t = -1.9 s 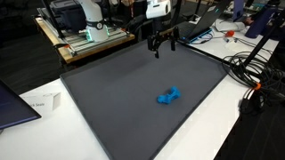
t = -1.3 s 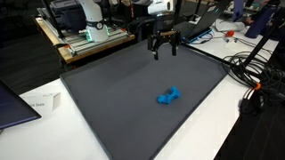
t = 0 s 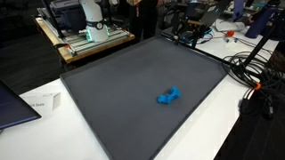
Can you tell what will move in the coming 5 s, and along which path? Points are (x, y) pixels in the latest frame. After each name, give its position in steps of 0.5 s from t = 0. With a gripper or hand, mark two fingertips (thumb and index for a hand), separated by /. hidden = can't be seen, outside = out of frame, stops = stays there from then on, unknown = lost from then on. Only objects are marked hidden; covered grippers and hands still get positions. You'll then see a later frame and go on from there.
human hand on the left: (140, 1)/(137, 3) (142, 1)/(139, 3) (144, 1)/(141, 3) (146, 1)/(142, 3) (146, 1)/(142, 3) (144, 2)/(140, 4) (139, 2)/(135, 5) (134, 3)/(130, 6) (130, 3)/(125, 7) stops
human hand on the right: (159, 3)/(158, 7) (161, 5)/(161, 10) (163, 4)/(163, 8) (165, 4)/(164, 9) (165, 4)/(164, 9) (163, 4)/(162, 8) (159, 4)/(158, 9) (155, 5)/(154, 9) (151, 5)/(150, 10) (151, 4)/(150, 9) outside
gripper: (177, 45)/(193, 47) (184, 44)/(201, 49) (188, 44)/(206, 50) (190, 45)/(208, 53) (190, 46)/(208, 55) (191, 46)/(209, 55) (187, 50)/(205, 59) (184, 60)/(201, 65) (173, 66)/(187, 68) (161, 72)/(175, 70) (149, 77)/(163, 71)

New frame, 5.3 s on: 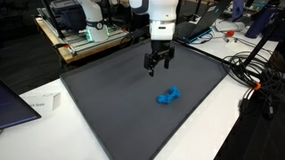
blue toy figure: (169, 96) (169, 96) (169, 96) (169, 96) (169, 96) (169, 96) (165, 94) (161, 92) (154, 87) (156, 80) (155, 64)
gripper: (152, 76)/(165, 69) (164, 78)/(175, 69) (170, 87)/(180, 76) (171, 96)/(181, 85) (171, 103)/(180, 91) (169, 103)/(177, 92) (169, 99)/(174, 92) (165, 93)/(166, 91) (157, 86)/(158, 85) (159, 79)/(160, 78) (159, 63)/(160, 62)

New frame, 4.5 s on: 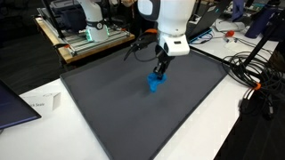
blue toy figure: (156, 81) (155, 65) (152, 43) (145, 16) hidden hidden hidden hidden (153, 51) (156, 51) (161, 50)
gripper: (159, 79)/(160, 79) (160, 64)/(160, 64) (153, 40)/(154, 40) (148, 9)/(148, 8) outside outside outside outside outside outside outside

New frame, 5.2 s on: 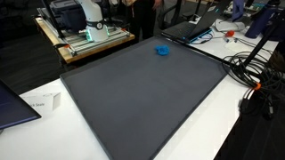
human hand on the right: (154, 5)/(153, 9) (154, 5)/(153, 9) (154, 5)/(153, 9) (154, 5)/(153, 9) (155, 5)/(154, 9) outside outside outside outside (156, 1)/(156, 4) (157, 2)/(157, 6)
gripper: outside outside outside (174, 10)/(180, 2) (172, 28)/(178, 19) (167, 39)/(173, 29) (168, 39)/(173, 28) (165, 40)/(171, 31) (164, 40)/(171, 33) (166, 38)/(174, 34) (168, 34)/(178, 33)

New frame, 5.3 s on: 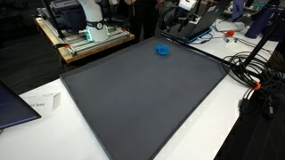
gripper: (168, 32)/(179, 32) (168, 30)/(179, 32) (166, 32)/(177, 36) (166, 32)/(177, 36) (164, 33)/(175, 37) (164, 34)/(175, 38) (162, 36)/(174, 39) (160, 34)/(171, 37) (160, 34)/(170, 35) (159, 36)/(169, 36) (158, 38)/(167, 36)

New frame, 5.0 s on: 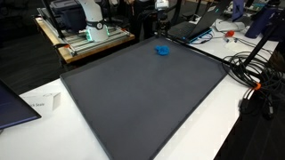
gripper: (158, 38)/(167, 36) (158, 37)/(165, 34) (158, 38)/(163, 34) (156, 42)/(160, 36) (154, 46)/(157, 39) (155, 46)/(158, 39) (157, 42)/(159, 35) (158, 41)/(160, 34) (157, 41)/(160, 34) (159, 40)/(163, 33) (162, 36)/(167, 29)

